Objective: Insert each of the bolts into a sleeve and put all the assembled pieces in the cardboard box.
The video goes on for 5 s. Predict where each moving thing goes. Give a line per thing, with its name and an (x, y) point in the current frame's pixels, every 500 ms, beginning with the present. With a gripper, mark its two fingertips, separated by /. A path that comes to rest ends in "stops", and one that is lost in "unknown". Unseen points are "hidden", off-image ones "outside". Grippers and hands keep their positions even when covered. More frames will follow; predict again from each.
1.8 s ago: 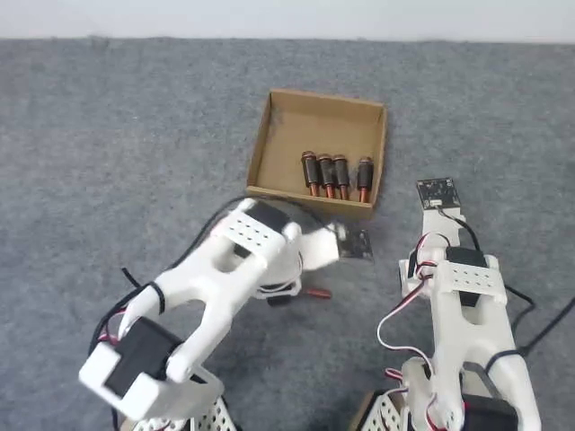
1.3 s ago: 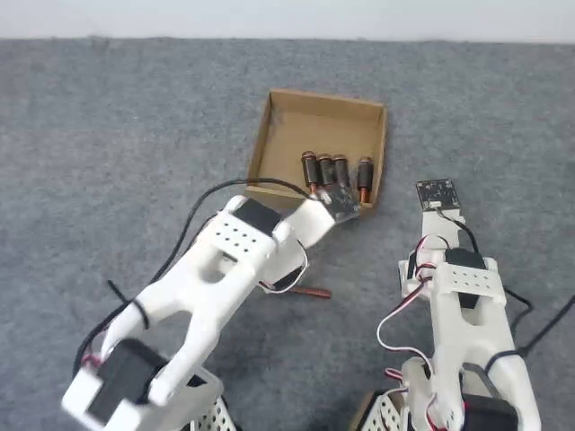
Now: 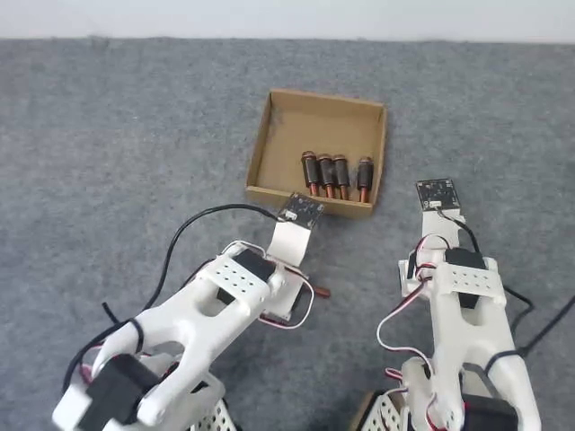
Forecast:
copper bolt: (306, 288) (302, 281) (298, 276) (297, 275) (300, 275) (301, 275) (299, 274) (296, 272) (293, 270) (255, 259) (224, 250)
left gripper: (281, 280)/(293, 290) (280, 269)/(295, 273) (279, 263)/(298, 260) (282, 266)/(299, 260) (285, 266)/(302, 260) (287, 264)/(303, 259) (286, 262)/(301, 257) (287, 259)/(301, 256) (284, 256)/(298, 254) (248, 245)/(262, 245) (217, 235)/(231, 236)
right gripper: (414, 262)/(429, 261) (414, 262)/(429, 261) (414, 262)/(429, 261) (414, 262)/(429, 261) (414, 262)/(429, 261) (414, 262)/(429, 261) (414, 263)/(429, 262) (413, 265)/(429, 264) (413, 265)/(429, 264) (412, 264)/(427, 263) (403, 235)/(419, 234)

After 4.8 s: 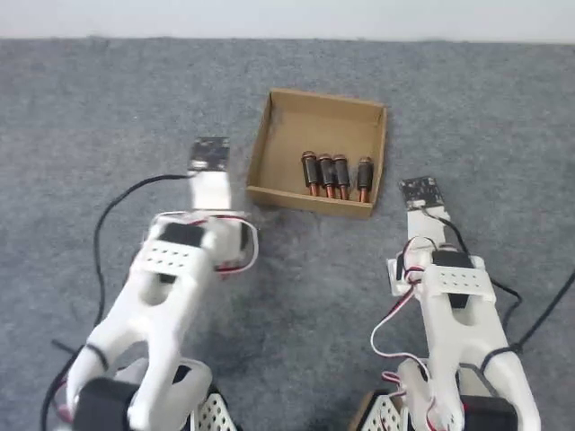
copper bolt: (227, 251) (218, 247) (208, 242) (208, 242) (209, 242) (216, 215) (224, 180) (232, 145) (262, 159) (289, 182) (283, 183)
black sleeve: hidden hidden (417, 146) (360, 137) (306, 180) (296, 202) (294, 214) (291, 225) stops
left gripper: (221, 236)/(235, 238) (211, 232)/(226, 233) (201, 228)/(216, 227) (201, 227)/(216, 226) (202, 229)/(217, 228) (209, 204)/(223, 203) (217, 173)/(232, 172) (225, 142)/(240, 140) (254, 156)/(270, 157) (281, 178)/(298, 182) (275, 178)/(291, 183)
right gripper: (402, 256)/(418, 255) (405, 203)/(422, 202) (409, 150)/(426, 148) (351, 140)/(370, 135) (297, 184)/(316, 176) (286, 207)/(306, 197) (284, 218)/(303, 208) (282, 229)/(301, 219) stops

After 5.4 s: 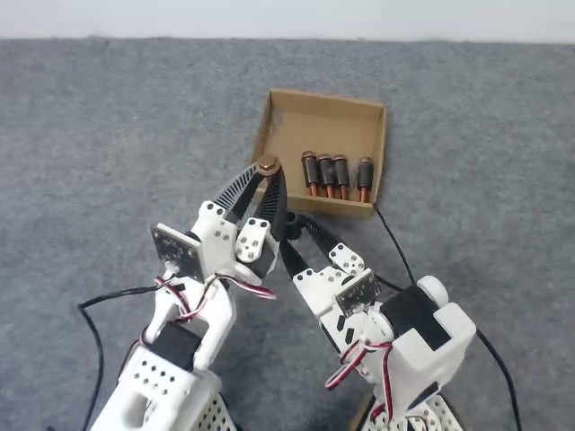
copper bolt: (269, 173) (279, 176) (285, 180) (286, 191) (288, 205) (289, 211) (297, 210) (304, 217) stops
black sleeve: (292, 225) (293, 225) (294, 224) (294, 224) (295, 223) (294, 222) (300, 220) (304, 220) stops
left gripper: (261, 167)/(278, 171) (271, 170)/(288, 175) (277, 176)/(294, 180) (278, 186)/(295, 191) (280, 200)/(296, 205) (280, 206)/(297, 211) (283, 201)/(305, 210) (294, 211)/(315, 217) (296, 204)/(319, 211) (281, 191)/(295, 196) (247, 181)/(255, 184)
right gripper: (282, 230)/(302, 219) (283, 229)/(303, 218) (284, 228)/(304, 217) (285, 227)/(304, 217) (286, 226)/(305, 216) (285, 226)/(305, 216) (290, 224)/(310, 214) (295, 223)/(314, 213) stops

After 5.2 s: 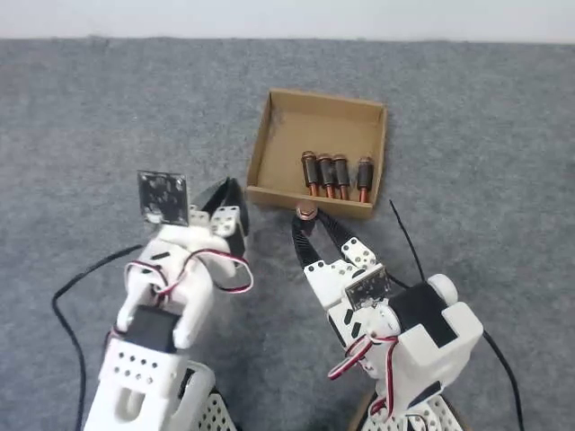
copper bolt: (306, 216) (306, 217) (309, 200) (311, 182) (314, 164) (305, 165) (297, 165) (290, 165) hidden hidden (300, 171)
black sleeve: (306, 219) (306, 219) (309, 202) (311, 184) (314, 167) (305, 165) (296, 163) (289, 162) hidden hidden (299, 167)
left gripper: (228, 178)/(234, 180) (179, 182)/(185, 183) (169, 202)/(176, 203) (160, 222)/(166, 222) (150, 242)/(156, 242) (153, 245)/(159, 245) (156, 249)/(162, 249) stops
right gripper: (296, 222)/(317, 212) (296, 222)/(317, 212) (299, 203)/(320, 194) (301, 185)/(322, 177) (303, 166)/(324, 159) (295, 165)/(315, 159) (287, 165)/(306, 160) (282, 165)/(300, 160) (288, 168)/(309, 162) (314, 179)/(334, 173) (347, 207)/(363, 203)

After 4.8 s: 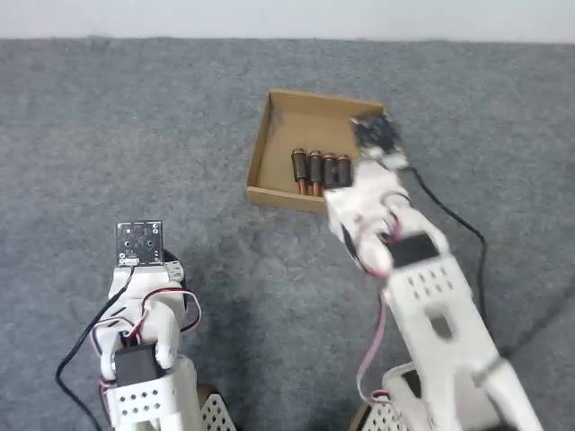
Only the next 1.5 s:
left gripper: (158, 252)/(164, 252) (160, 253)/(166, 253) (167, 260)/(173, 260) (169, 277)/(175, 277)
right gripper: (342, 197)/(361, 190) (356, 226)/(367, 224) (375, 264)/(382, 263) (379, 295)/(386, 295)

